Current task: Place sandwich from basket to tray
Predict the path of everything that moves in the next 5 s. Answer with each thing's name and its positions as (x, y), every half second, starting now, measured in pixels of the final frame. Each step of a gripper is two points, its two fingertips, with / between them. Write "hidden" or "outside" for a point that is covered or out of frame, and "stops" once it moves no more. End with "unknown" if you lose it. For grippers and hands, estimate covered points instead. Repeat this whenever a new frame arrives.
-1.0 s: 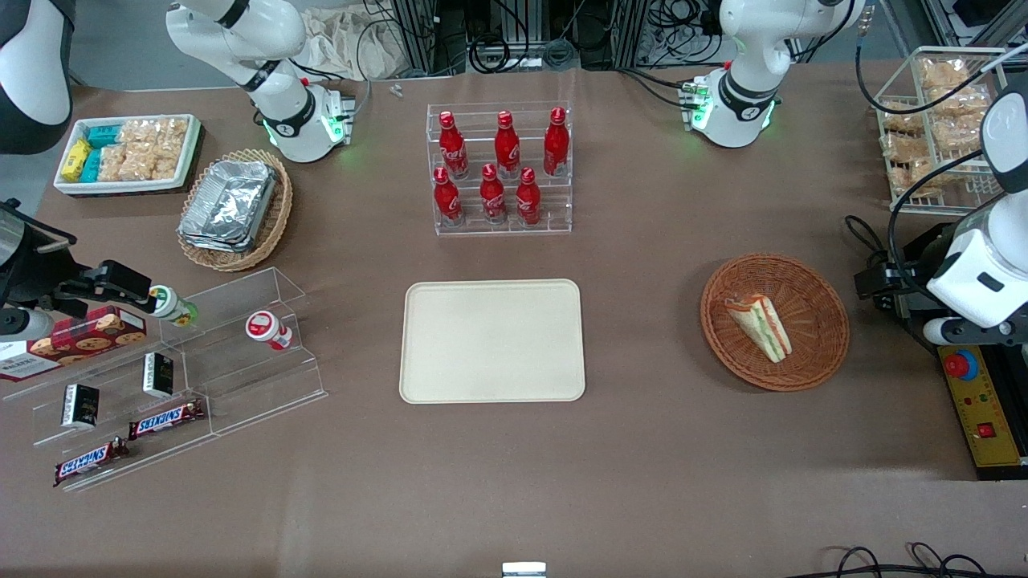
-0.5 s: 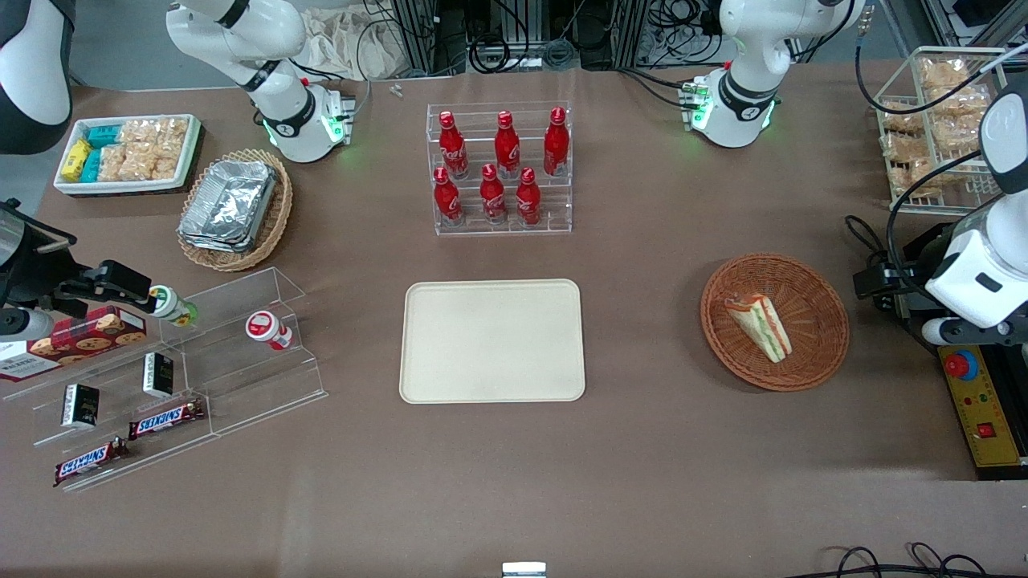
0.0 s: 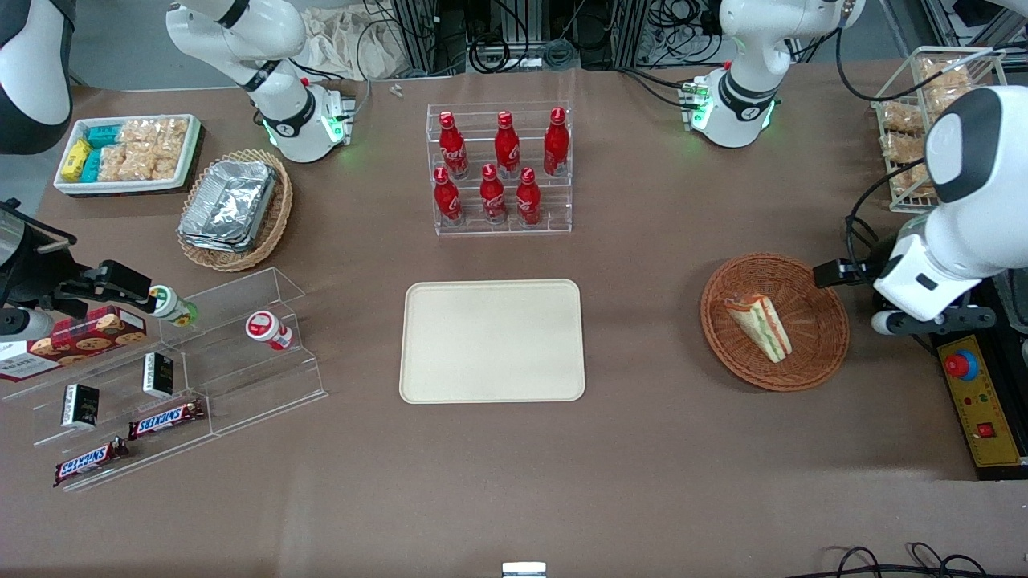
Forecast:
wrapped triangle sandwich: (761, 326) (761, 326) (761, 326) (761, 326) (761, 326) (764, 324) (784, 315) (834, 301) (770, 296) (656, 292) (614, 309)
gripper: (819, 284)/(877, 279) (794, 281)/(846, 273) (754, 296)/(797, 279) (744, 308)/(783, 289) (741, 317)/(777, 298) (751, 316)/(766, 307) (779, 296)/(786, 293) (834, 279)/(840, 277) (771, 270)/(778, 269) (653, 263)/(660, 263) (576, 279)/(582, 279)

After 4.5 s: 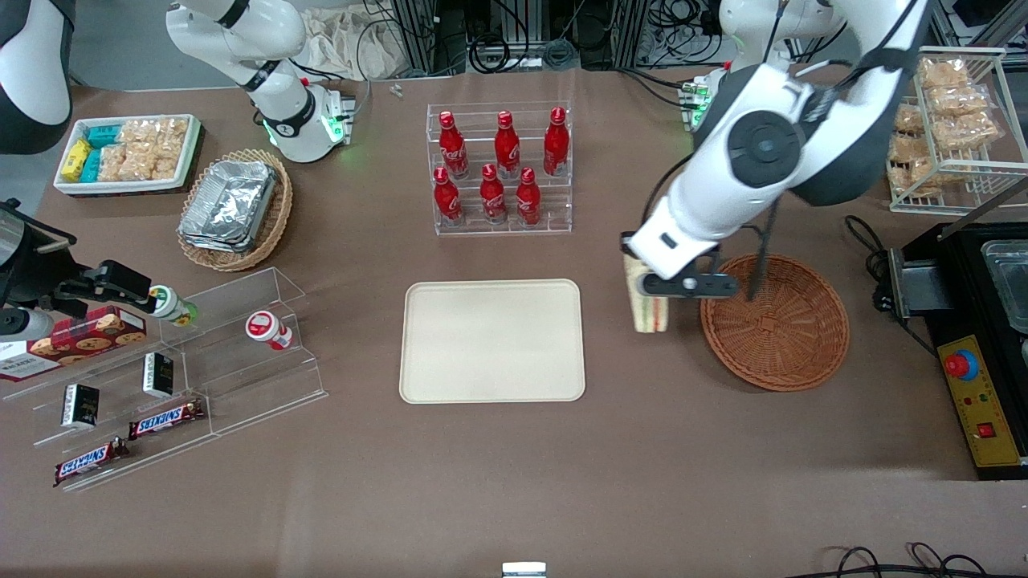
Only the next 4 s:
wrapped triangle sandwich: (647, 292) (612, 311) (576, 329) (559, 334) stops
gripper: (644, 263)/(651, 263) (575, 282)/(581, 283) (564, 311)/(569, 312) (551, 316)/(557, 316) (543, 318)/(571, 318) (586, 300)/(634, 298) (674, 268)/(729, 271) (760, 265)/(820, 267) (818, 285)/(880, 284)

